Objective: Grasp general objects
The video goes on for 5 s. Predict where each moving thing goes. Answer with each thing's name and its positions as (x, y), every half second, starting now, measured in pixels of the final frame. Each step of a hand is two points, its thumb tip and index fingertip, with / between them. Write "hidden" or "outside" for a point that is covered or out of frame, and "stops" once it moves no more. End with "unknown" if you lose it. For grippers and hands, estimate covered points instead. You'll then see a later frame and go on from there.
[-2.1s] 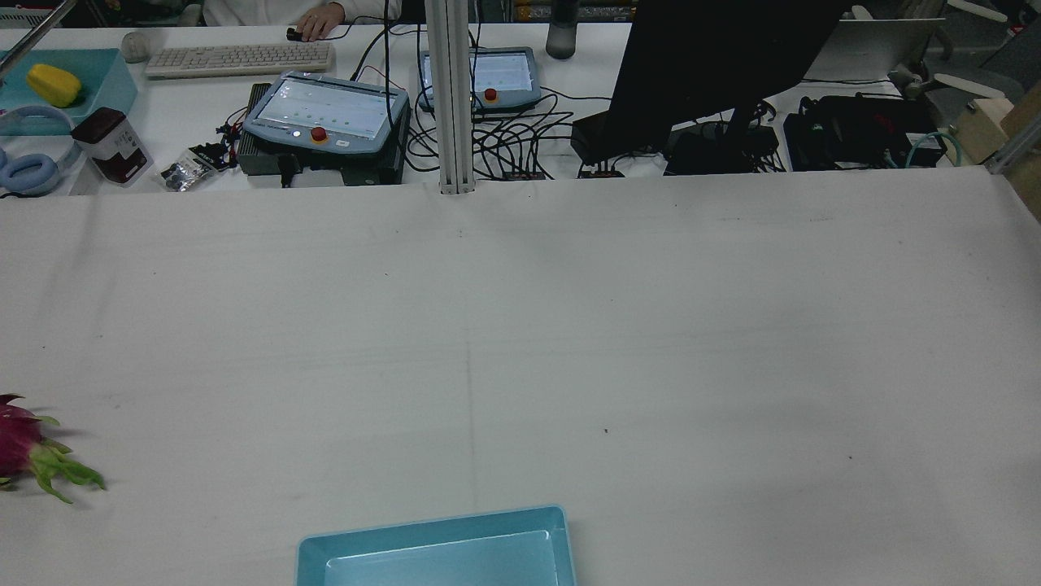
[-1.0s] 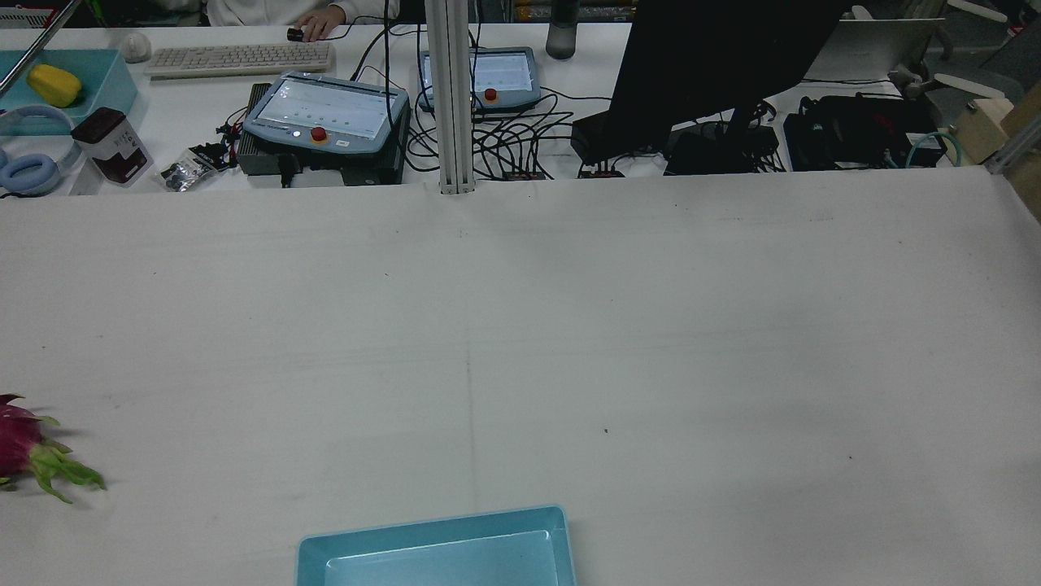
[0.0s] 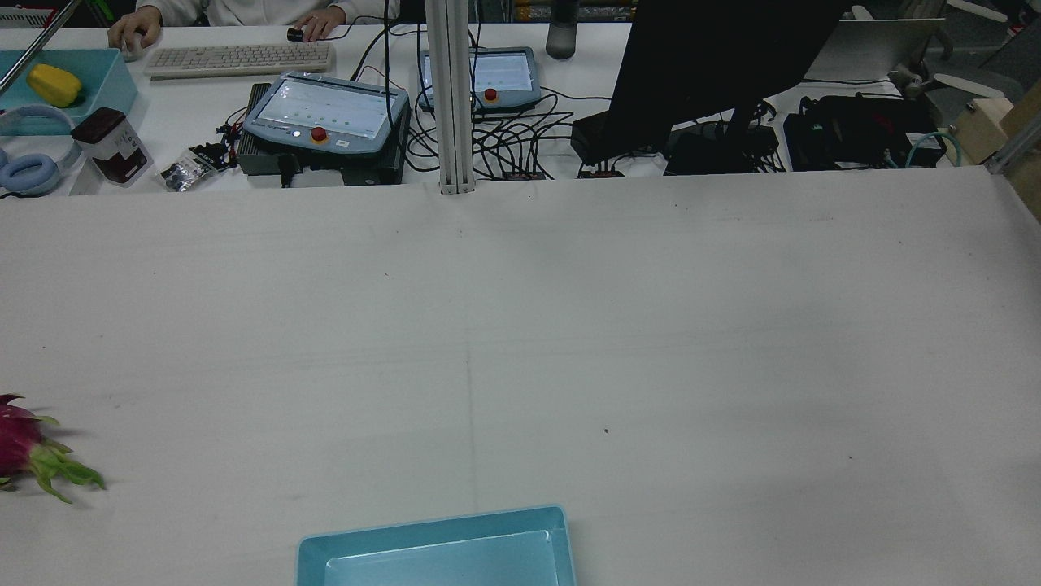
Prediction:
small black wired controller: (296, 34) (296, 34) (296, 34) (296, 34) (296, 34) (296, 34) (293, 34) (275, 34) stops
human hand on the right: (293, 28)/(304, 37) (293, 28)/(304, 37) (293, 28)/(304, 37) (293, 28)/(304, 37) (293, 28)/(304, 37) (293, 28)/(304, 37) (290, 28)/(301, 38) (273, 28)/(281, 39) stops

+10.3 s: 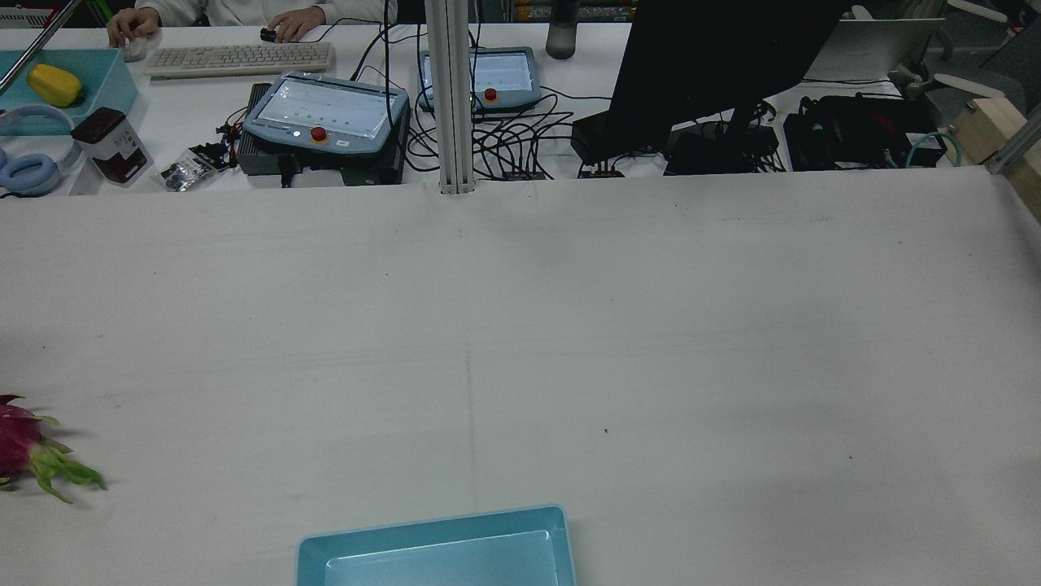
white five-fingered robot hand: outside outside (0, 467)/(0, 420) (0, 460)/(0, 412) (0, 464)/(0, 417) (0, 477)/(7, 433) (8, 482)/(27, 437) (26, 474)/(48, 428) stops

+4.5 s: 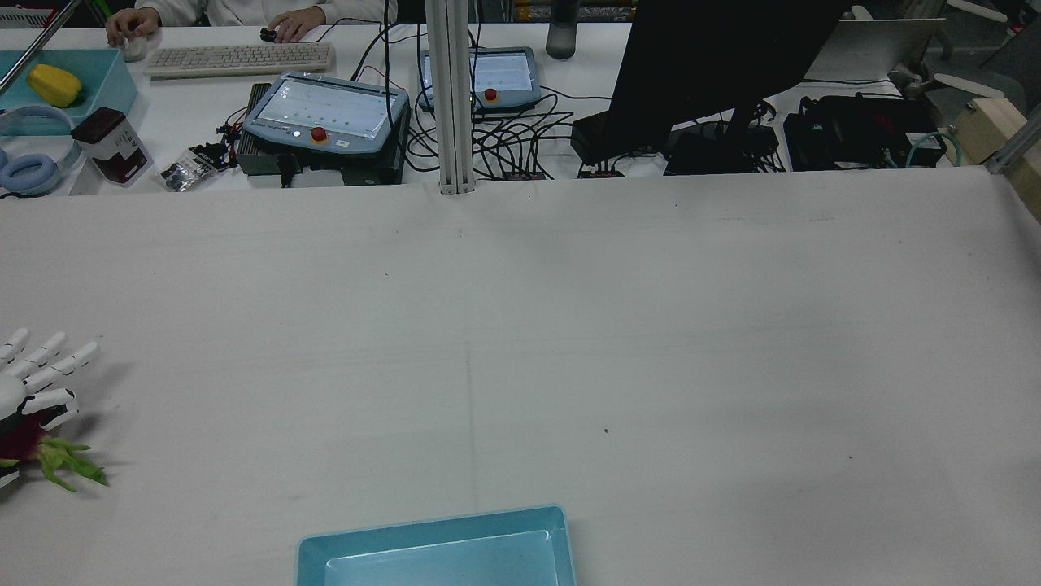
red dragon fruit with green leaves: (26, 444) (24, 442) (21, 439) (19, 437) (16, 435) (14, 428) (17, 424) (21, 429) (26, 434) (101, 493) (282, 567)
white five-fingered robot hand: (19, 472)/(44, 428) (19, 470)/(41, 424) (19, 468)/(39, 421) (18, 467)/(35, 418) (15, 465)/(25, 418) (20, 457)/(16, 408) (33, 450)/(16, 393) (38, 456)/(22, 393) (43, 463)/(28, 394) (63, 531)/(108, 457) (220, 584)/(313, 553)

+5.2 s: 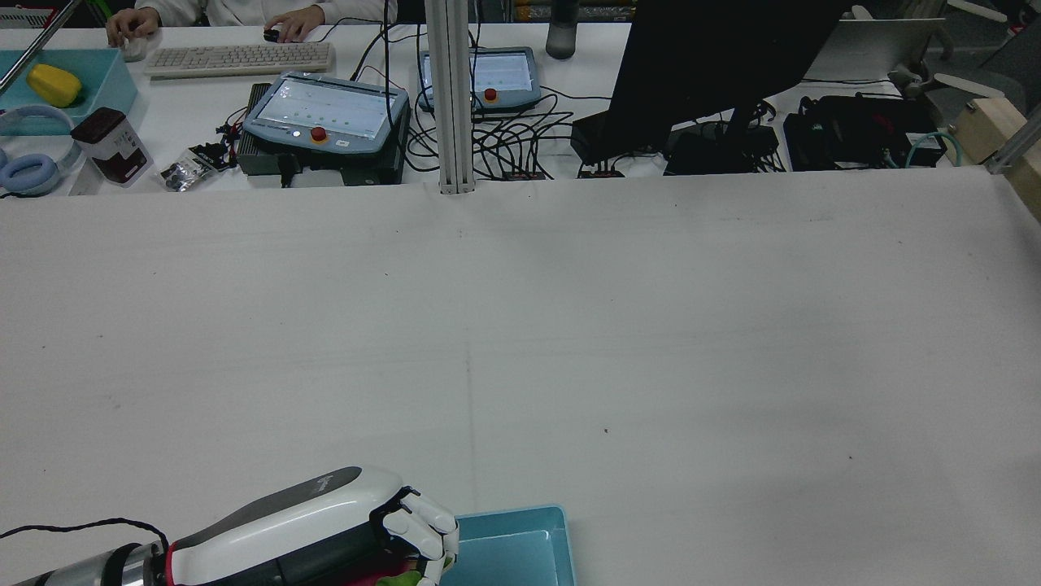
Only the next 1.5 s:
red dragon fruit with green leaves: (371, 584) (420, 584) (434, 584) (481, 584)
white five-fingered robot hand: (325, 584)/(416, 584) (378, 584)/(466, 584) (399, 584)/(488, 584) (413, 584)/(518, 567)

